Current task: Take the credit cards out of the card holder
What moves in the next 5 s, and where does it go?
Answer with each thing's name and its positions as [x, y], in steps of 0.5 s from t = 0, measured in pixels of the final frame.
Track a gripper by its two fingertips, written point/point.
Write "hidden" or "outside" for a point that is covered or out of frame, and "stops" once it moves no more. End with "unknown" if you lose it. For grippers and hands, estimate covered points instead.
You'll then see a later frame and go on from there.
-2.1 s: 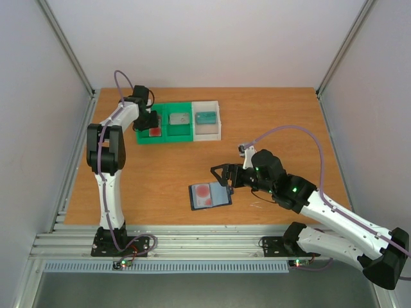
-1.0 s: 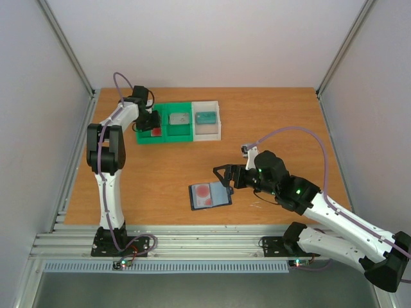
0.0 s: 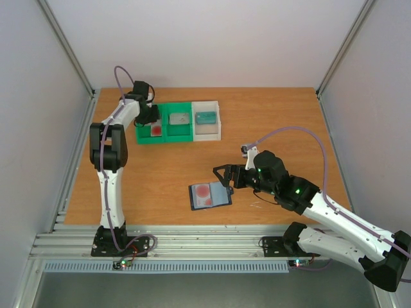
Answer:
white card with red circles: [156, 127] [156, 127] [156, 127] [156, 127] [157, 127] [159, 127] [161, 126] [159, 125] [157, 122] [166, 123] [180, 131]
teal card: [206, 117] [206, 117] [206, 117] [206, 117] [208, 121] [211, 127] stops
robot's left gripper: [154, 120]/[157, 119] [152, 118]/[156, 118] [152, 123]/[159, 122] [150, 127]/[159, 126] [152, 127]/[161, 126] [158, 124]/[159, 124] [161, 123]/[161, 123] [158, 121]/[158, 121] [151, 114]/[151, 114] [163, 121]/[163, 121] [178, 127]/[178, 127]
robot's right gripper: [213, 174]/[231, 162] [213, 174]/[231, 162] [215, 174]/[233, 162] [215, 174]/[233, 162] [215, 174]/[233, 162] [215, 174]/[233, 162] [215, 174]/[234, 162] [215, 174]/[234, 162] [215, 174]/[234, 162] [205, 161]/[222, 153] [188, 146]/[198, 144]

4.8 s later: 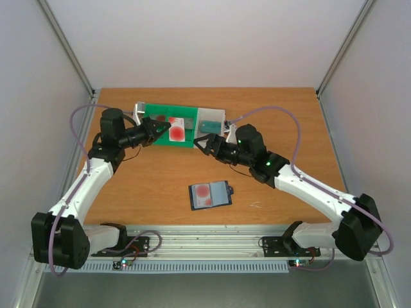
white card with red circles: [177, 129] [186, 134] [195, 152] [198, 170] [196, 177] [196, 174] [178, 155] [157, 133] [148, 118] [150, 114] [153, 115]
robot's left gripper: [171, 125]/[171, 125] [183, 129]/[183, 129] [177, 142]/[181, 140] [180, 159]/[183, 161] [184, 169]/[184, 170] [184, 169]/[184, 169] [171, 153]/[171, 153] [144, 133]/[144, 133] [142, 111]/[142, 111] [146, 110]/[146, 110] [152, 112]/[152, 112]
robot's right gripper: [192, 145]/[205, 143] [188, 142]/[191, 141] [204, 157]/[204, 157] [207, 184]/[207, 184] [204, 183]/[204, 183] [204, 182]/[204, 180] [208, 184]/[214, 166] [210, 183]/[218, 165] [212, 185]/[220, 167] stops

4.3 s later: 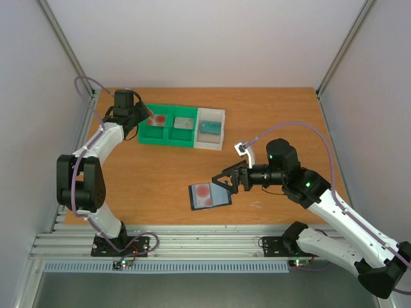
white card with red circles: [149, 114] [152, 115] [155, 116] [156, 117] stops
robot's left gripper: [144, 110]/[144, 110] [151, 111]/[151, 111] [154, 113]/[154, 113] [154, 112]/[156, 111] [153, 112]/[155, 111] [159, 111]/[160, 111] [161, 117]/[161, 116] [158, 117]/[159, 117] [154, 109]/[164, 105] [162, 130]/[171, 126] [173, 166]/[181, 164]
robot's right gripper: [214, 186]/[221, 167] [214, 186]/[221, 167] [214, 186]/[221, 167] [215, 184]/[223, 166] [216, 184]/[226, 167] [216, 183]/[226, 167] [215, 183]/[226, 167] [214, 183]/[225, 167] [219, 179]/[235, 165] [218, 179]/[229, 171] [212, 185]/[217, 182]

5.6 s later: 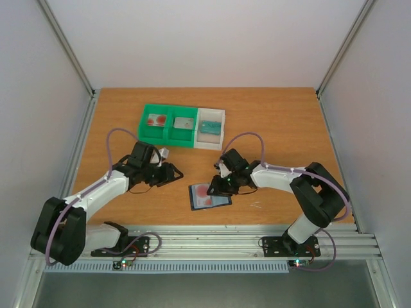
dark blue card holder: [211, 195] [205, 194] [201, 193] [201, 193] [201, 193] [201, 193] [203, 192] stops
white card with red circles and red back: [203, 195] [198, 193] [195, 192] [195, 192] [195, 192] [196, 191] [200, 191] [205, 191] [209, 190] stops
robot's left gripper: [176, 178]/[184, 176] [178, 181]/[184, 178] [184, 179]/[190, 174] [186, 179]/[192, 174] [187, 182]/[193, 177] [192, 185]/[198, 181] [197, 184]/[203, 179] [204, 184]/[210, 180] [210, 182]/[216, 178] [205, 182]/[210, 179] [202, 185]/[207, 182]
robot's right gripper: [207, 193]/[211, 191] [202, 192]/[202, 192] [200, 191]/[200, 191] [200, 191]/[200, 191] [200, 191]/[200, 191] [200, 191]/[200, 190] [202, 189]/[205, 188] [208, 186]/[213, 185] [220, 180]/[226, 177] [218, 181]/[222, 180] [217, 188]/[219, 188]

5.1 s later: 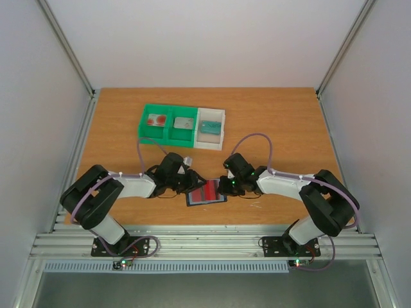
white card with red circles and red back: [211, 190] [211, 190] [208, 188] [202, 185] [194, 180] [189, 178] [188, 175] [198, 182] [200, 184] stops
robot's left gripper: [202, 185]/[207, 183] [205, 185]/[208, 183] [207, 183]/[207, 183] [198, 179]/[198, 179] [189, 174]/[189, 174] [182, 173]/[182, 173] [182, 170]/[182, 170] [197, 181]/[197, 181] [199, 182]/[199, 182] [200, 184]/[200, 184] [195, 178]/[202, 190]
robot's right gripper: [217, 189]/[218, 189] [217, 189]/[218, 189] [217, 189]/[218, 188] [217, 186]/[219, 186] [209, 186]/[211, 183] [197, 194]/[200, 187] [197, 169]/[207, 162] [207, 166]/[219, 166] [203, 174]/[214, 175] [207, 176]/[211, 177] [206, 177]/[206, 177]

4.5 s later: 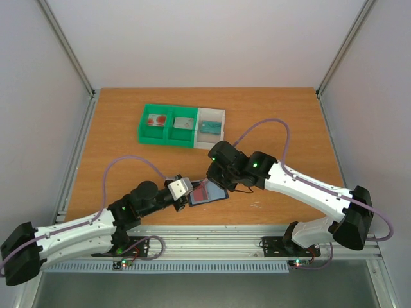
white card with red circles and red back: [201, 184] [202, 185] [210, 175] [215, 167] [216, 163] [213, 165] [204, 160] [185, 144] [166, 129] [155, 117] [153, 111]
robot's left gripper: [200, 184]/[200, 184] [193, 176]/[202, 189] [186, 162]/[201, 171] [196, 165]/[203, 166] [203, 164]/[204, 163] [201, 162]/[200, 162] [194, 161]/[194, 161] [181, 150]/[181, 150] [155, 128]/[155, 128] [145, 117]/[145, 117] [150, 106]/[150, 106]
robot's right gripper: [207, 177]/[210, 177] [207, 177]/[207, 177] [218, 166]/[218, 166] [227, 159]/[227, 159] [227, 158]/[227, 158] [225, 159]/[225, 159] [222, 164]/[229, 160] [223, 174]/[242, 165] [222, 178]/[243, 168] [222, 179]/[242, 167] [219, 177]/[240, 164]

